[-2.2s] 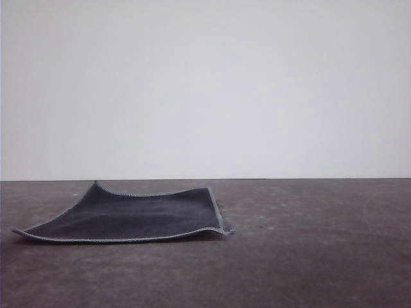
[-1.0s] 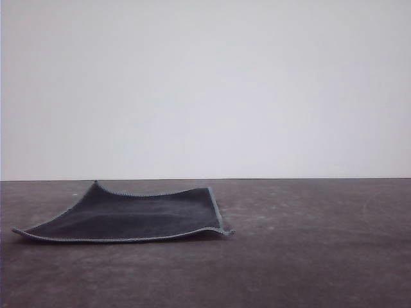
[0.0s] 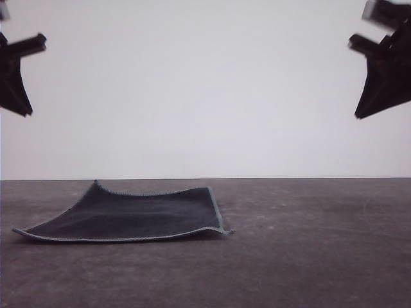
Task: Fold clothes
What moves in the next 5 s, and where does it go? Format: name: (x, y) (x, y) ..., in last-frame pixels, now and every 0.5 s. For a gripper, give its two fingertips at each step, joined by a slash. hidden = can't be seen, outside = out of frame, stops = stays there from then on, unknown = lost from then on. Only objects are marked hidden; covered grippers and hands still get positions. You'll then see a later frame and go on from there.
purple and grey cloth: (132, 216) (132, 216) (132, 216) (132, 216) (132, 216) (132, 216) (132, 216) (133, 215) (132, 209) (131, 204) (130, 204)
robot's left gripper: (25, 107)/(26, 107) (30, 124)/(41, 121) (33, 128)/(54, 120) (63, 176)/(81, 167) (84, 199)/(100, 191) (93, 200)/(109, 192) (100, 200)/(113, 192) (107, 196)/(107, 196) (99, 189)/(99, 189) (91, 171)/(91, 171) (86, 173)/(86, 173)
robot's right gripper: (356, 109)/(356, 109) (346, 120)/(356, 124) (324, 112)/(351, 125) (239, 143)/(260, 158) (202, 171)/(221, 187) (188, 178)/(206, 195) (187, 179)/(197, 188) (190, 185)/(191, 186) (193, 179)/(194, 179) (201, 170)/(201, 170) (203, 177)/(203, 178)

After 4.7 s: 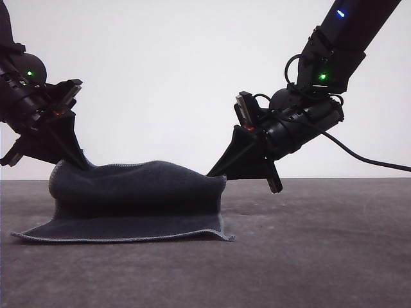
purple and grey cloth: (131, 203) (130, 204) (129, 205) (127, 215) (126, 221) (126, 221) (126, 221) (126, 220) (120, 217) (105, 209) (90, 201)
robot's left gripper: (88, 173)/(88, 173) (85, 174)/(85, 174) (82, 175)/(88, 169) (76, 179)/(89, 164) (48, 140)/(61, 130) (11, 120)/(26, 111) stops
robot's right gripper: (206, 176)/(206, 177) (199, 175)/(200, 176) (195, 163)/(203, 182) (196, 159)/(207, 189) (233, 121)/(253, 142) (276, 120)/(304, 136) (218, 171)/(245, 196) (194, 196)/(218, 221) (184, 200)/(192, 209) (167, 181)/(168, 181) (84, 173)/(85, 174)

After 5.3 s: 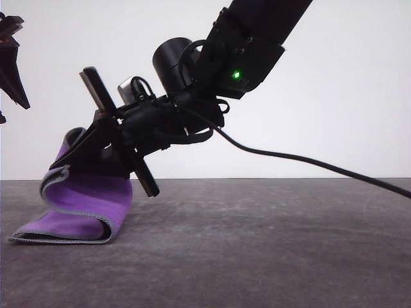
purple and grey cloth: (81, 196) (83, 211) (83, 215) stops
robot's left gripper: (8, 120)/(24, 111) (8, 120)/(24, 111) (8, 120)/(24, 111) (8, 120)/(24, 111) (6, 121)/(22, 112) (21, 113)/(22, 113) (19, 114)/(20, 114) outside outside outside outside
robot's right gripper: (47, 167)/(47, 168) (34, 155)/(48, 179) (98, 151)/(113, 171) (272, 87)/(288, 95) (389, 90)/(408, 96) (396, 91)/(397, 92) stops

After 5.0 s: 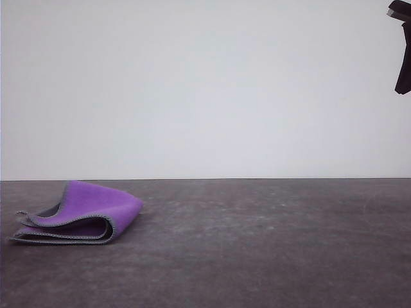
robot's right gripper: (395, 90)/(396, 91) (393, 87)/(394, 88) outside outside outside stops

